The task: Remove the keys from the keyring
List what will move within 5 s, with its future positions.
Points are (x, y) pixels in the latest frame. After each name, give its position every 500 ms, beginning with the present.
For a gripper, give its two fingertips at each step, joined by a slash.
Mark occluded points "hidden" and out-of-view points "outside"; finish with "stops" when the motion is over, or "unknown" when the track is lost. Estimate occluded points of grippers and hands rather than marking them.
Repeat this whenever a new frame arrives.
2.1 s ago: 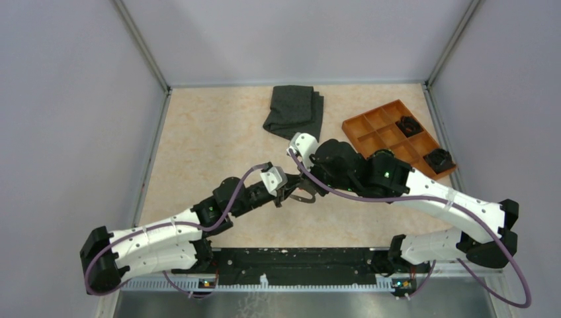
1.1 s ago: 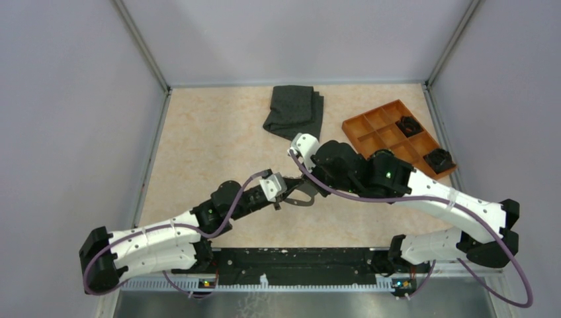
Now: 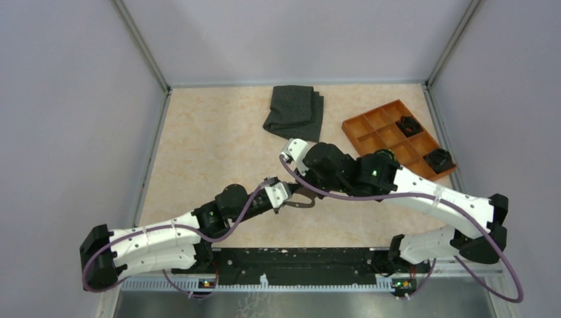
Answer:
large metal keyring with keys: (299, 195) (297, 194) (297, 190) (297, 187) (297, 184) (299, 188) (296, 186) (295, 190) (294, 191) (296, 185) (300, 181)

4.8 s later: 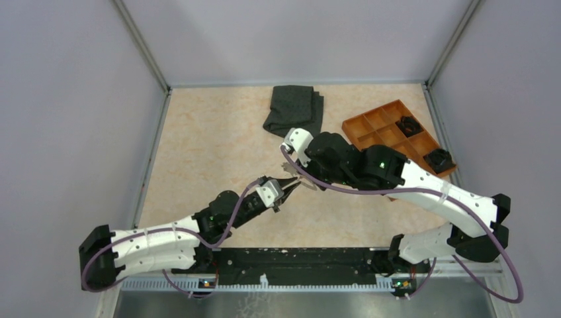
large metal keyring with keys: (301, 177) (298, 186) (298, 180) (297, 184) (302, 187) (302, 186) (301, 187) (299, 191) (294, 191) (300, 186) (299, 182)

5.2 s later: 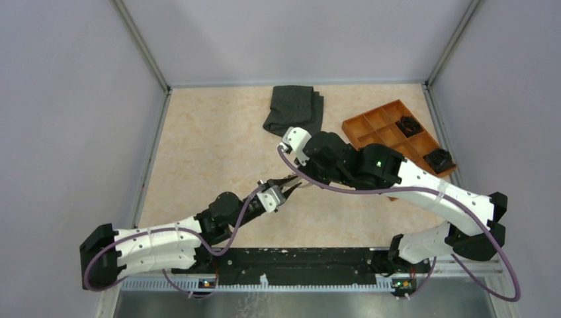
large metal keyring with keys: (299, 180) (306, 184) (311, 184) (308, 180) (302, 178) (297, 180) (300, 180) (308, 176) (302, 180) (309, 182) (306, 178)
robot's left gripper: (298, 177)/(301, 182) (301, 174)/(304, 178) (300, 169)/(303, 173) (301, 169)/(303, 171) (301, 169)/(301, 169) (298, 170)/(298, 170) (296, 169)/(297, 171) (297, 168)/(300, 172) (302, 168)/(305, 172) (305, 167)/(308, 171) (306, 166)/(306, 166)

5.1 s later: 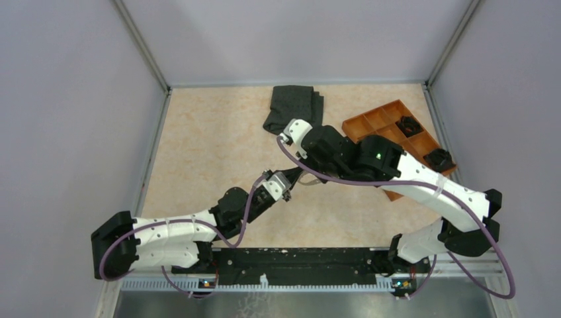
large metal keyring with keys: (305, 177) (297, 183) (298, 181) (304, 178) (305, 178) (301, 180) (297, 183) (295, 184) (301, 181) (307, 177) (307, 177)

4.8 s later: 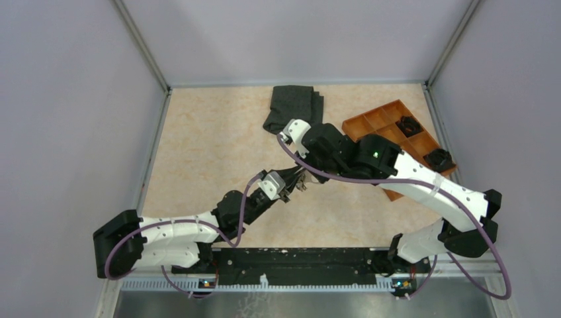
large metal keyring with keys: (308, 177) (305, 178) (301, 179) (294, 183) (304, 178) (306, 177) (305, 180) (307, 178) (303, 178) (300, 181) (304, 179)

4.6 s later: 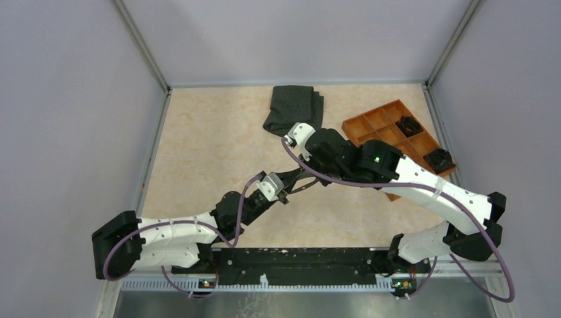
large metal keyring with keys: (300, 182) (306, 177) (308, 179) (305, 177) (304, 179) (301, 181) (305, 181) (315, 178) (313, 180) (311, 181) (309, 182)

